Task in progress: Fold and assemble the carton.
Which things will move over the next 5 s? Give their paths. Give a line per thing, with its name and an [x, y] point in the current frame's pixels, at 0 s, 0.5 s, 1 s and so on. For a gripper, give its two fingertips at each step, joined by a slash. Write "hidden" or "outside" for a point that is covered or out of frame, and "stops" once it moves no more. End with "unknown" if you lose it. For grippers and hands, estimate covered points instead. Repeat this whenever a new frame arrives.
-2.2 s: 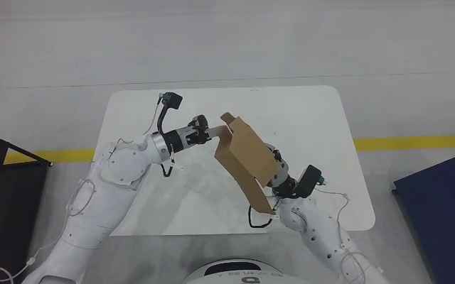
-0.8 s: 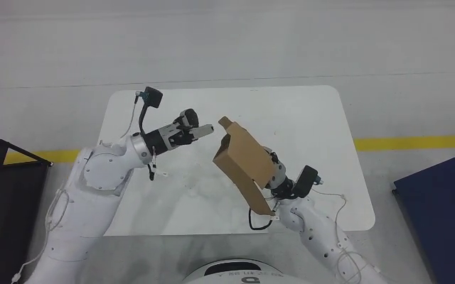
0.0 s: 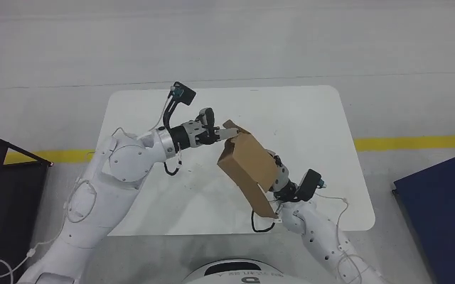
brown cardboard carton: [248, 164] [248, 165] [250, 165] [249, 164] [247, 164] [244, 166] [242, 167] [241, 171] stops
left gripper: [237, 131]/[210, 111] [241, 141]/[215, 119] [236, 135]/[210, 114] [197, 109]/[209, 133] [188, 101]/[207, 136] [181, 89]/[209, 137] [188, 88]/[212, 137] [203, 92]/[218, 142] [220, 104]/[226, 145] [231, 122]/[232, 145] [232, 138]/[231, 143]
right gripper: [257, 150]/[259, 148] [257, 151]/[259, 148] [259, 151]/[262, 149] [257, 152]/[259, 150] [255, 152]/[257, 150] [252, 155]/[254, 153] stops

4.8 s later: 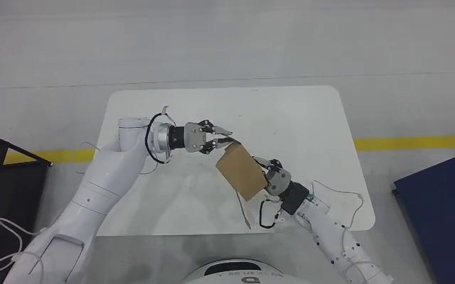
brown cardboard carton: [242, 172] [242, 172] [242, 173] [244, 168] [246, 165] [247, 169] [247, 173] [248, 174] [257, 172] stops
left gripper: [232, 133]/[232, 140] [230, 145]/[230, 148] [230, 145]/[228, 154] [225, 135]/[222, 167] [221, 126]/[216, 177] [224, 125]/[219, 176] [231, 136]/[226, 180] [236, 146]/[231, 180] [240, 149]/[232, 181] stops
right gripper: [251, 158]/[253, 156] [252, 157]/[254, 155] [250, 156]/[252, 154] [252, 153]/[254, 151] [254, 152]/[256, 150] [254, 156]/[256, 154] [254, 158]/[257, 156] [255, 158]/[257, 156] [264, 155]/[266, 153] stops

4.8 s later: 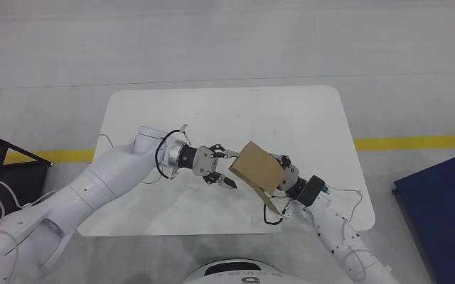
brown cardboard carton: [257, 171] [257, 170] [252, 171] [245, 164] [254, 172] [264, 168] [260, 164] [252, 162] stops
left gripper: [243, 155]/[237, 187] [237, 141]/[231, 177] [206, 116]/[209, 167] [166, 104]/[181, 151] [156, 111]/[174, 155] stops
right gripper: [263, 154]/[265, 152] [262, 154]/[264, 152] [258, 156]/[260, 154] [247, 149]/[248, 147] [247, 158]/[248, 155] [256, 155]/[257, 153] [255, 152]/[257, 141] [254, 146]/[257, 123] [262, 143]/[275, 112] [272, 155]/[294, 117] [272, 167]/[290, 126]

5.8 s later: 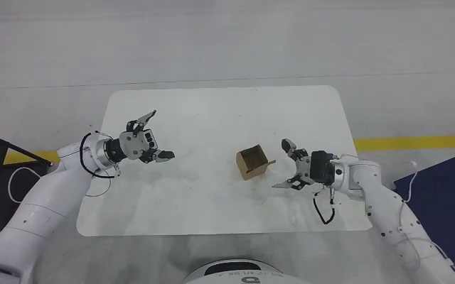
left gripper: [156, 111]/[174, 155] [170, 112]/[184, 154] [185, 112]/[194, 152] [196, 111]/[202, 149] [223, 118]/[212, 131] [233, 144]/[215, 143] [237, 160]/[219, 155] [242, 172]/[223, 164] [240, 171]/[221, 164] [225, 154]/[207, 152] [222, 153]/[204, 151]
right gripper: [272, 187]/[284, 141] [273, 177]/[289, 135] [274, 166]/[294, 129] [274, 159]/[298, 125] [274, 157]/[299, 127] [273, 155]/[300, 126] [267, 151]/[292, 122] [259, 147]/[282, 116] [262, 137]/[286, 105] [285, 159]/[306, 123] [276, 176]/[289, 139]

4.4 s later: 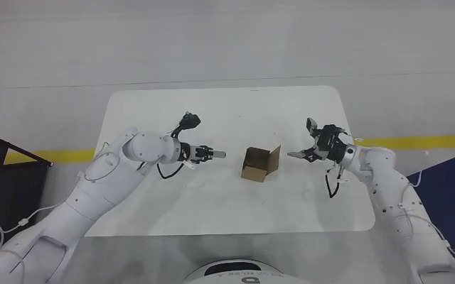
brown cardboard carton: [259, 163] [259, 163] [259, 158] [258, 153] [252, 153] [242, 156] [242, 153] [242, 153] [241, 153] [237, 151] [235, 151]
left gripper: [225, 154]/[208, 152] [222, 153]/[204, 151] [222, 153]/[204, 151] [222, 153]/[204, 151] [222, 153]/[204, 151] [222, 153]/[204, 151] [222, 153]/[204, 151] [215, 148]/[191, 136] [196, 153]/[173, 135] stops
right gripper: [287, 154]/[309, 119] [277, 179]/[291, 139] [273, 164]/[284, 139] [270, 150]/[277, 138] [261, 145]/[265, 139] [247, 146]/[251, 140] [252, 158]/[257, 117] [261, 154]/[277, 119] [251, 157]/[269, 138] [245, 148]/[266, 133] [239, 154]/[261, 138]

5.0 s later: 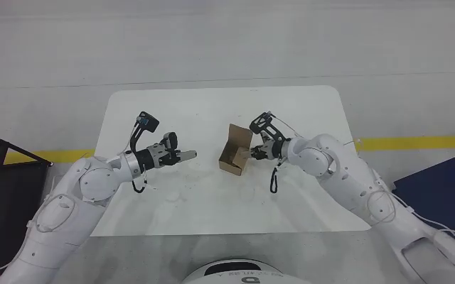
brown cardboard carton: [235, 151] [236, 157] [236, 160] [236, 161] [235, 161] [235, 161] [235, 161] [240, 162] [251, 161] [256, 158] [259, 157]
right gripper: [239, 154]/[261, 138] [240, 154]/[252, 148] [240, 154]/[247, 152] [238, 154]/[251, 148] [236, 155]/[254, 144] [242, 177]/[267, 152] [242, 170]/[255, 157] [246, 160]/[252, 157] [254, 152]/[260, 149] [256, 153]/[274, 138] [262, 160]/[268, 156]

